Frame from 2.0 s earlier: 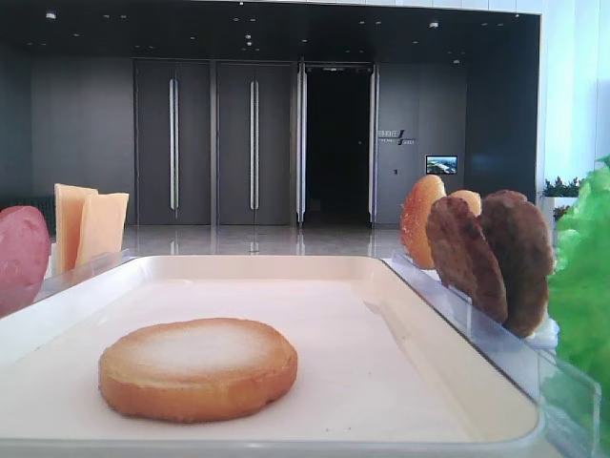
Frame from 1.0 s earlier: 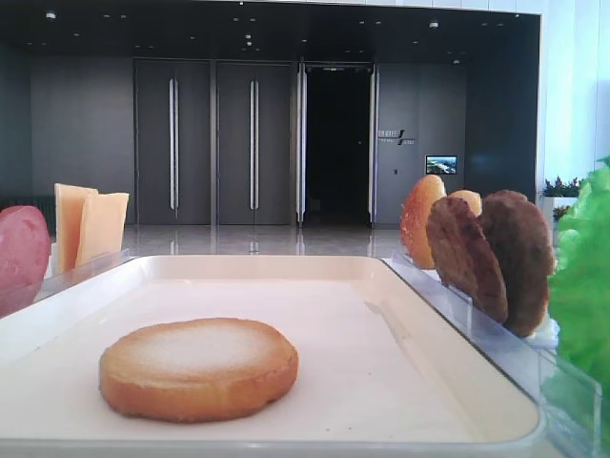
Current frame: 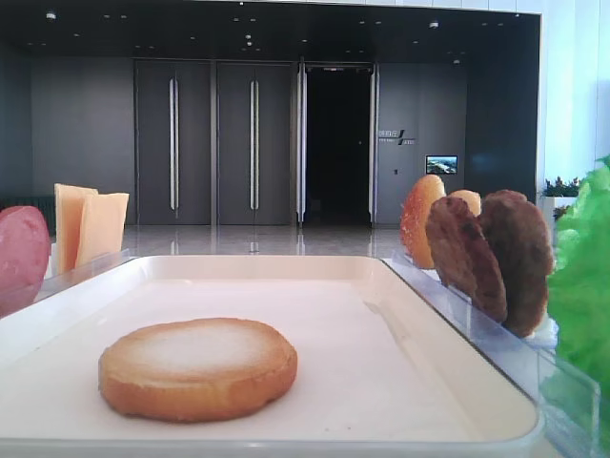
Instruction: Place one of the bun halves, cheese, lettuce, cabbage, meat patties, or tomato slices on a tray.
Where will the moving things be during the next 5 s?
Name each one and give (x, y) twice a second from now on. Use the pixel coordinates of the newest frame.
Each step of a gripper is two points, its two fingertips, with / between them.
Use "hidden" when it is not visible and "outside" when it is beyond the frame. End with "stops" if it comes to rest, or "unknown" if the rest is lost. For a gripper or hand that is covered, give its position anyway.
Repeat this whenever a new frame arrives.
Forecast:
green lettuce leaf: (589, 291) (589, 291) (589, 291) (589, 291) (589, 291) (589, 291) (589, 291) (589, 291) (593, 291) (596, 152) (578, 78)

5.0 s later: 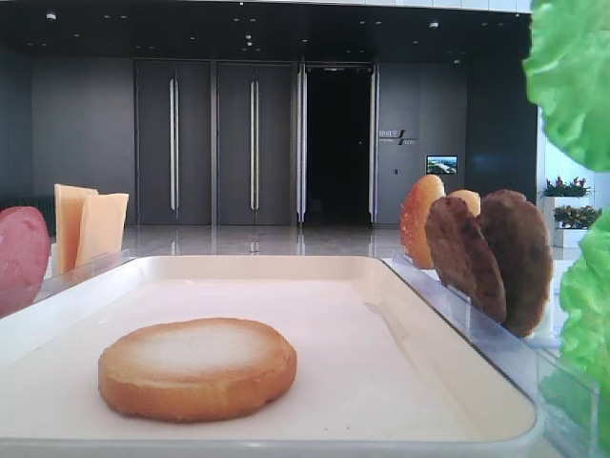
green lettuce leaf: (577, 73) (285, 13) (137, 68) (117, 169) (84, 231) (96, 255) (133, 261) (150, 277) (163, 294) (174, 304) (191, 335)
robot's right gripper: outside outside outside (144, 36)/(152, 46) (115, 101)/(122, 109) (126, 166)/(132, 173) (162, 178)/(168, 184) (179, 190)/(185, 196) (204, 215)/(210, 220) (200, 212)/(229, 233) (221, 202)/(278, 237)

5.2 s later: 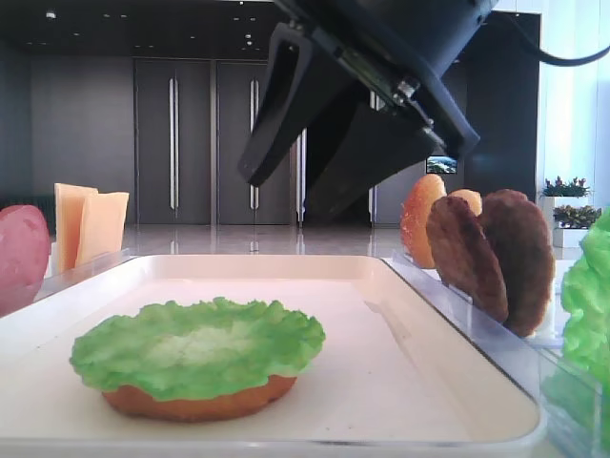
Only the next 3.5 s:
robot's right gripper: (244, 190)/(299, 221) (364, 121)/(417, 144) outside outside outside outside outside outside

